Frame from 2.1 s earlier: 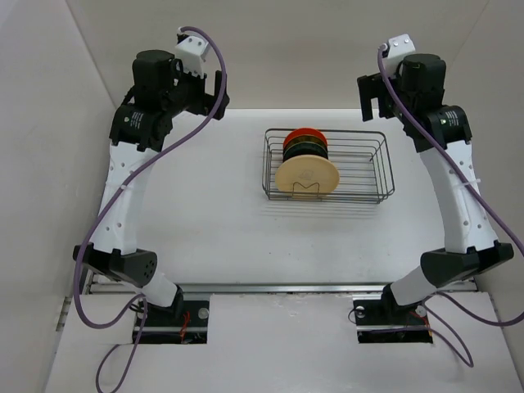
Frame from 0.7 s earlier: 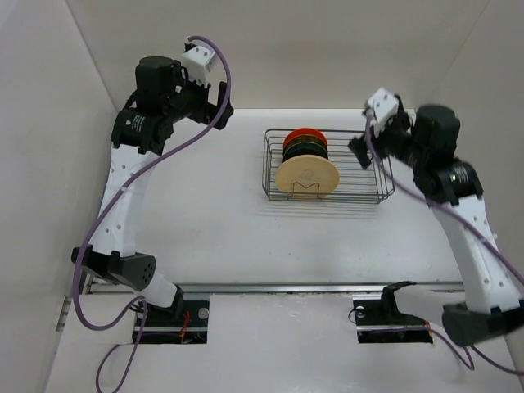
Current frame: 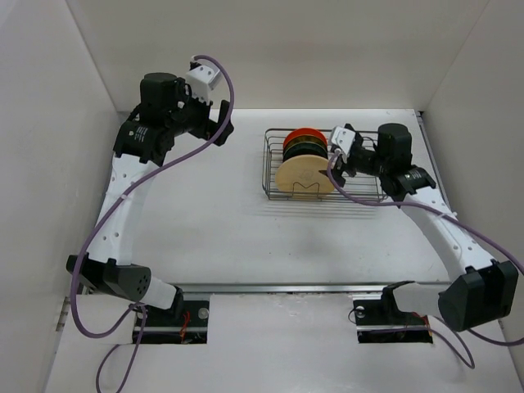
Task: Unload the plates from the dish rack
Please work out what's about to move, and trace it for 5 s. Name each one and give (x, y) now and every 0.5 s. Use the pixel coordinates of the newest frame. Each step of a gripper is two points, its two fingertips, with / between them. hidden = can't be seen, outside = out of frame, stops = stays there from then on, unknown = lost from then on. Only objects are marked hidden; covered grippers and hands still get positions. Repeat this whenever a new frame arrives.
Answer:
large tan plate: (307, 176) (307, 176) (307, 176) (307, 176) (307, 176) (307, 176) (311, 163) (303, 144) (282, 133) (266, 136) (245, 130)
robot's left gripper: (204, 111)/(233, 127) (205, 110)/(234, 126) (206, 110)/(234, 126) (206, 114)/(235, 130) (206, 117)/(234, 132) (206, 117)/(234, 132) (205, 117)/(234, 132) (215, 119)/(241, 136) (233, 118)/(253, 135) (241, 125)/(242, 126) (215, 120)/(217, 121)
robot's right gripper: (318, 170)/(330, 141) (317, 159)/(327, 138) (316, 161)/(324, 142) (314, 167)/(320, 152) (317, 163)/(319, 157) (319, 159)/(320, 157) (326, 147)/(327, 145) (333, 117)/(334, 116) (308, 116)/(309, 115) (299, 118)/(300, 117) (292, 113)/(319, 93)

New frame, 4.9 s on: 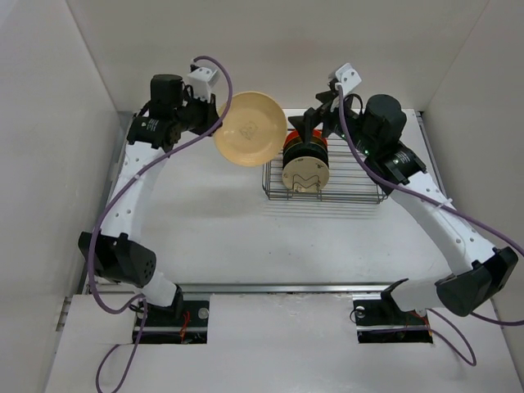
large tan plate: (250, 129) (202, 140) (206, 151) (207, 159) (209, 161) stops
robot's left gripper: (219, 121)/(221, 122) (177, 143)/(179, 143) (182, 155)/(183, 155) (183, 163)/(185, 163) (183, 166)/(186, 165) (170, 171)/(187, 165) (167, 126)/(192, 132) (172, 130)/(199, 141) (173, 135)/(200, 145) stops
robot's right gripper: (290, 115)/(316, 95) (312, 112)/(341, 96) (320, 115)/(349, 99) (321, 115)/(351, 100) (321, 118)/(350, 103) (323, 126)/(351, 108) (325, 155)/(342, 129) (315, 176)/(322, 149) (311, 177)/(315, 157) (311, 172)/(315, 159) (312, 166)/(316, 154)

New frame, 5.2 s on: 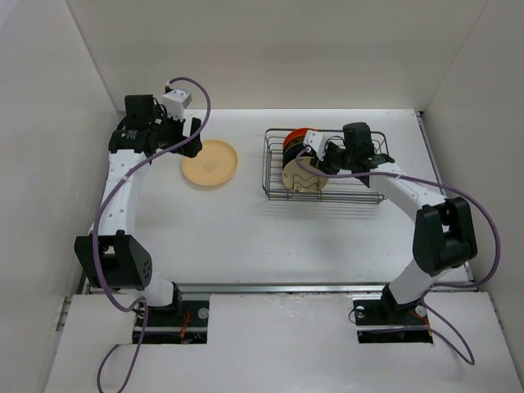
small cream patterned plate: (305, 174) (305, 174) (305, 174) (308, 168) (299, 156) (273, 143) (265, 142) (245, 139) (226, 171) (218, 211) (213, 219)
robot's left gripper: (175, 136)/(201, 146) (175, 137)/(201, 146) (175, 137)/(201, 146) (176, 138)/(202, 147) (190, 135)/(212, 147) (224, 128)/(238, 144) (244, 138)/(248, 142) (236, 138)/(238, 139) (209, 178)/(210, 178) (204, 210)/(205, 211) (200, 219)/(202, 219)
robot's right gripper: (313, 166)/(317, 156) (315, 161)/(317, 156) (315, 159)/(315, 159) (318, 155)/(318, 154) (327, 133)/(328, 132) (289, 129)/(289, 129) (280, 127)/(280, 126) (269, 140)/(282, 117) (286, 126)/(310, 106) (295, 125)/(320, 106) (296, 124)/(322, 106)

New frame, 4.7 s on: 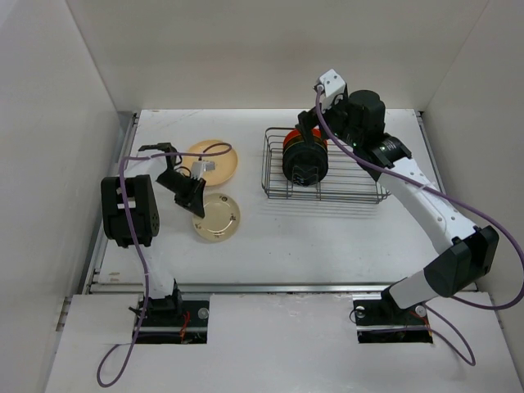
small cream patterned plate: (216, 217) (211, 221) (205, 222) stops
robot's left gripper: (203, 215)/(204, 216) (196, 221)/(199, 222) (186, 219)/(193, 222) (179, 212)/(193, 218) (179, 155)/(194, 166) (189, 161)/(202, 171) stops
robot's right gripper: (296, 124)/(322, 106) (298, 124)/(323, 105) (298, 123)/(324, 105) (300, 127)/(325, 108) (318, 153)/(334, 129) (319, 161)/(326, 142) (318, 162)/(323, 150) (319, 160)/(322, 151) (318, 159)/(321, 153) (317, 155)/(317, 154) (318, 151)/(318, 150)

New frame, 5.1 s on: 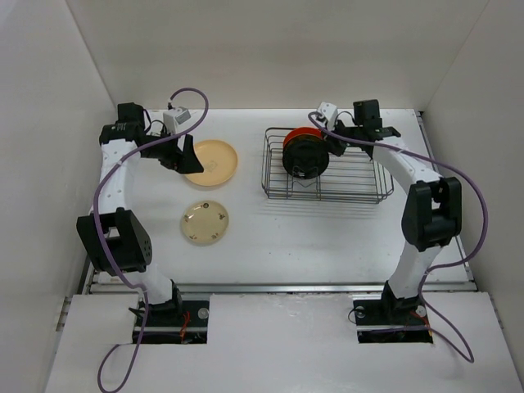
black plate: (305, 159) (302, 141) (280, 147) (267, 153) (245, 164) (209, 193) (199, 215) (201, 219) (203, 223) stops
robot's left gripper: (190, 161)/(203, 169) (193, 155)/(206, 164) (247, 148)/(253, 163) (250, 151)/(251, 152) (231, 159)/(232, 160) (188, 195)/(190, 196) (184, 217)/(185, 217) (186, 218)/(188, 218) (179, 215)/(190, 218) (162, 179)/(181, 188) (161, 156)/(185, 168)
robot's right gripper: (318, 147)/(318, 147) (323, 126)/(323, 126) (285, 138)/(285, 137) (286, 138)/(286, 137) (282, 147)/(296, 122) (293, 143)/(314, 122) (297, 142)/(318, 121) (300, 144)/(321, 124) (301, 143)/(322, 123) (310, 147)/(330, 125) (319, 152)/(330, 129)

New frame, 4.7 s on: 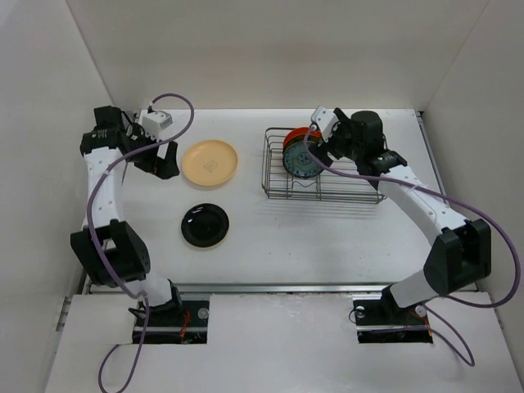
teal patterned plate: (305, 160) (305, 160) (305, 160) (305, 160) (305, 160) (304, 159) (306, 143) (275, 144) (256, 146) (232, 164) (207, 203)
robot's left gripper: (156, 160)/(179, 172) (161, 155)/(185, 167) (162, 155)/(186, 166) (164, 155)/(187, 166) (163, 152)/(187, 162) (163, 152)/(187, 163) (162, 151)/(186, 163) (200, 138)/(216, 154) (236, 145)/(240, 150) (227, 151)/(228, 152) (184, 209)/(185, 210)
robot's right gripper: (315, 148)/(331, 126) (316, 148)/(325, 125) (313, 152)/(319, 132) (313, 154)/(317, 142) (315, 148)/(317, 143) (315, 150)/(315, 148) (318, 139)/(319, 138) (299, 124)/(299, 123) (272, 138)/(272, 137) (264, 146)/(279, 121) (286, 138)/(305, 116)

